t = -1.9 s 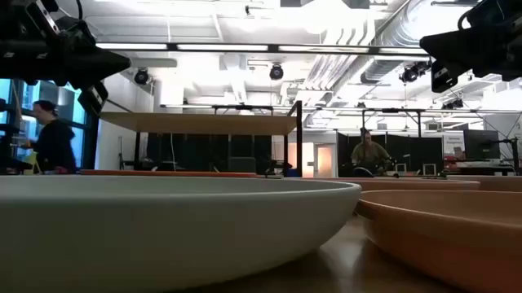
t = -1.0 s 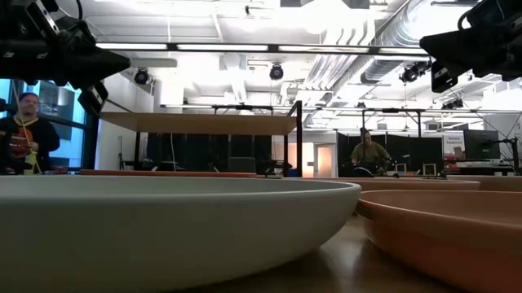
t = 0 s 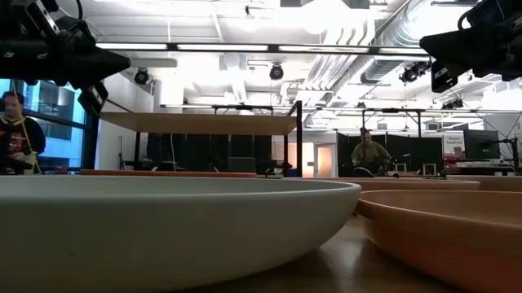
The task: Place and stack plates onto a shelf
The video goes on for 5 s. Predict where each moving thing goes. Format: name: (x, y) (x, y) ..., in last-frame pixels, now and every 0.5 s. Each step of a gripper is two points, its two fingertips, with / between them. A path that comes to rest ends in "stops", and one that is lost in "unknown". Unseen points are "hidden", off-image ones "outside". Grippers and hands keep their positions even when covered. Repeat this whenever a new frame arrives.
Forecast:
pink plate: (387, 190) (387, 190) (387, 190) (387, 190) (387, 190) (387, 190) (387, 190) (354, 157) (298, 101) (242, 45) (235, 54)
robot's right gripper: (420, 45)/(420, 45) (420, 45)/(420, 45) (419, 38)/(419, 38) (420, 0)/(420, 0) (350, 18)/(350, 18) (366, 123)/(377, 136) (374, 183)/(384, 189) (376, 191)/(377, 191) (352, 120)/(352, 120) (274, 41)/(274, 41) (277, 104)/(277, 104)

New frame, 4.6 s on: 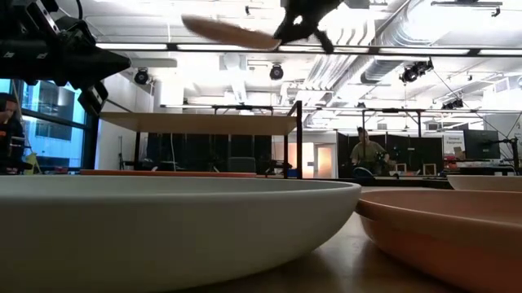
pink plate: (231, 33) (236, 60) (241, 86) (245, 107) stops
robot's left gripper: (130, 63)/(130, 63) (130, 63)/(130, 63) (130, 63)/(130, 63) (130, 63)/(130, 63) (130, 63)/(130, 63) (130, 63)/(130, 63) (135, 38)/(135, 38) outside (184, 3)/outside outside outside
robot's right gripper: (270, 49)/(270, 49) (276, 103)/(276, 103) (285, 108)/(285, 108) (282, 104)/(292, 109) (321, 88)/(331, 92) (337, 16)/(339, 36) (338, 9)/(339, 30) (338, 9)/(339, 30) (339, 5)/(339, 26) stops

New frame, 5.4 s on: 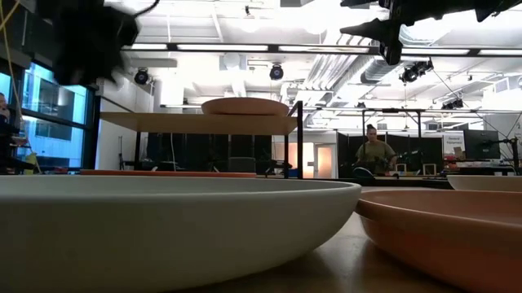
red-orange plate: (168, 181) (168, 181) (169, 181) (176, 154) (180, 52) (159, 77) (151, 94) (160, 95) (163, 97) (162, 100) (160, 102)
pale grey plate: (165, 230) (165, 230) (165, 230) (168, 231) (176, 233) stops
robot's left gripper: (121, 90)/(126, 79) (106, 160)/(116, 153) (111, 178)/(122, 171) (120, 179)/(121, 179) (140, 61)/(140, 61) (99, 69)/(99, 69) (119, 74)/(119, 74) (129, 83)/(129, 83) (130, 83)/(133, 83) (137, 73)/(143, 74) (182, 29)/(184, 23)
robot's right gripper: (340, 9)/(340, 30) (341, 16)/(342, 37) (342, 22)/(344, 42) (343, 23)/(344, 43) (342, 27)/(344, 47) (343, 39)/(347, 56) (344, 41)/(348, 58) (344, 41)/(348, 59) (344, 41)/(348, 59) (344, 40)/(348, 58) (343, 36)/(346, 54)

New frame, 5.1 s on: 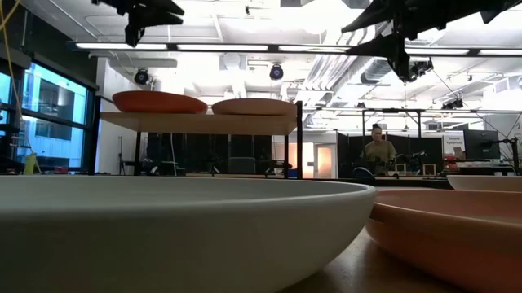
pink plate: (454, 235) (454, 235) (454, 235) (454, 235) (455, 235) (442, 223) (371, 158) (300, 93) (257, 62) (258, 84) (255, 102)
robot's left gripper: (183, 21)/(184, 14) (179, 16)/(178, 9) (179, 16)/(178, 9) (179, 17)/(178, 9) (179, 17)/(178, 9) (179, 17)/(178, 10) (179, 16)/(178, 9) (179, 4)/outside stops
robot's right gripper: (341, 32)/(344, 51) (339, 21)/(341, 39) outside/(369, 19) (459, 104)/(444, 126) outside/(499, 206) (520, 211)/(517, 211) (431, 95)/(431, 95) (306, 48)/(306, 48) (283, 75)/(283, 75) (289, 85)/(289, 85) (283, 92)/(288, 95)

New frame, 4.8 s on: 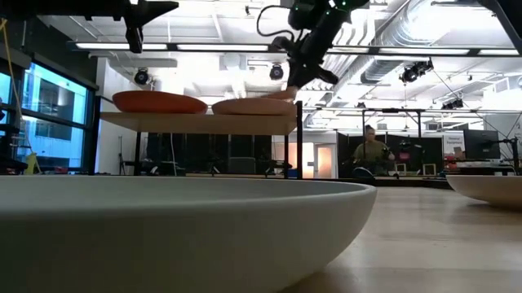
pale grey plate: (176, 233) (176, 233) (176, 233) (176, 233) (176, 233) (176, 233) (176, 233) (176, 233) (177, 142) (178, 51) (166, 66)
robot's left gripper: (179, 2)/outside (179, 2)/outside (179, 2)/outside (179, 4)/outside (179, 1)/outside (167, 34)/(163, 11) (102, 154)/(107, 127) (100, 204)/(108, 184) (122, 125)/(122, 124) (154, 41)/(155, 41) (124, 78)/(124, 78)
robot's right gripper: (287, 94)/(289, 95) (288, 88)/(295, 93) (310, 49)/(315, 55) (326, 7)/(327, 21) (327, 3)/(328, 18) (329, 10)/(330, 25) (335, 28)/(336, 42) (337, 33)/(338, 46) (338, 37)/(340, 50) (335, 47)/(337, 59) (330, 53)/(333, 65)

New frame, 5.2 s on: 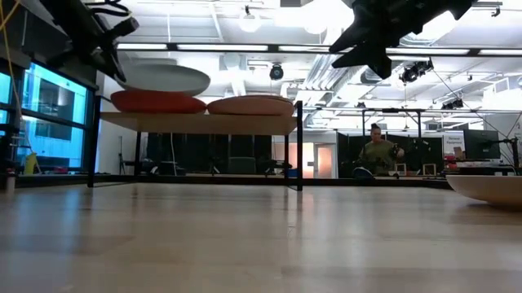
pale grey plate: (162, 81) (157, 92) (154, 91) (153, 95) stops
robot's left gripper: (124, 81)/(125, 81) (122, 84)/(127, 81) (122, 85)/(132, 79) (124, 60)/(133, 54) (141, 32)/(144, 24) outside outside outside stops
robot's right gripper: (330, 53)/(333, 65) (332, 56)/(335, 67) (333, 56)/(335, 68) (333, 56)/(335, 68) (320, 26)/(321, 41) (316, 6)/(316, 22) outside/(325, 17) outside outside outside outside

